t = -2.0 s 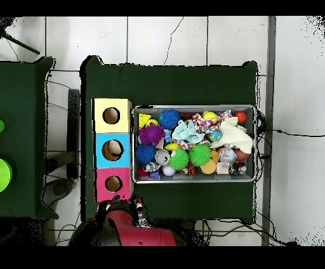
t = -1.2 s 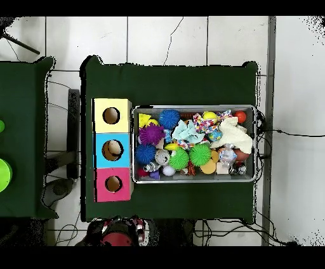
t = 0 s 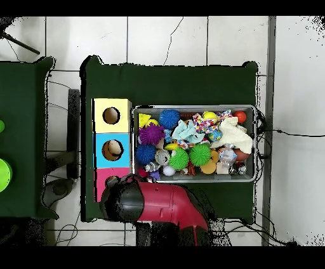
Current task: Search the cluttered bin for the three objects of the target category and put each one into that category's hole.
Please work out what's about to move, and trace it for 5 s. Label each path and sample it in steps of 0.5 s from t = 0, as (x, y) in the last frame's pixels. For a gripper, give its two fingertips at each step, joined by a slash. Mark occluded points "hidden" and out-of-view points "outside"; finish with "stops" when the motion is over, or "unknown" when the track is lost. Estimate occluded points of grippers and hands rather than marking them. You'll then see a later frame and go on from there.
gripper: (134, 179)/(145, 178) (135, 173)/(146, 173) (137, 168)/(147, 167) (138, 168)/(147, 167) (149, 166)/(159, 165) (156, 170)/(166, 169) (158, 164)/(168, 163) (158, 162)/(168, 161) (164, 152)/(174, 152) (170, 147)/(180, 146) (177, 139)/(187, 138)

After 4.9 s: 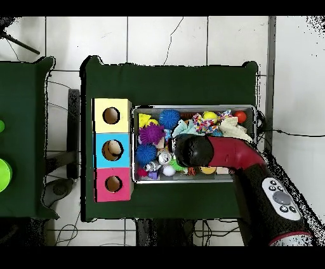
gripper: (178, 138)/(188, 137) (183, 129)/(193, 127) (181, 131)/(191, 129) (175, 141)/(184, 140) (172, 151)/(182, 149) (175, 157)/(184, 155) (175, 159)/(185, 157) (173, 158)/(182, 156) (175, 153)/(178, 152) (171, 152)/(171, 152) (171, 146)/(171, 146)

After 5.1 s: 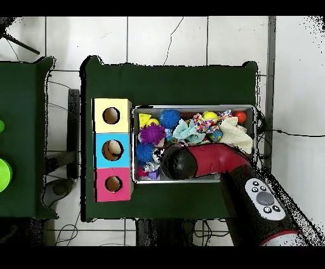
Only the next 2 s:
green spiky ball: hidden hidden (151, 137) (144, 139) (140, 141)
gripper: (171, 147)/(171, 147) (165, 144)/(165, 144) (154, 139)/(154, 139) (142, 141)/(142, 141) (141, 149)/(141, 149)

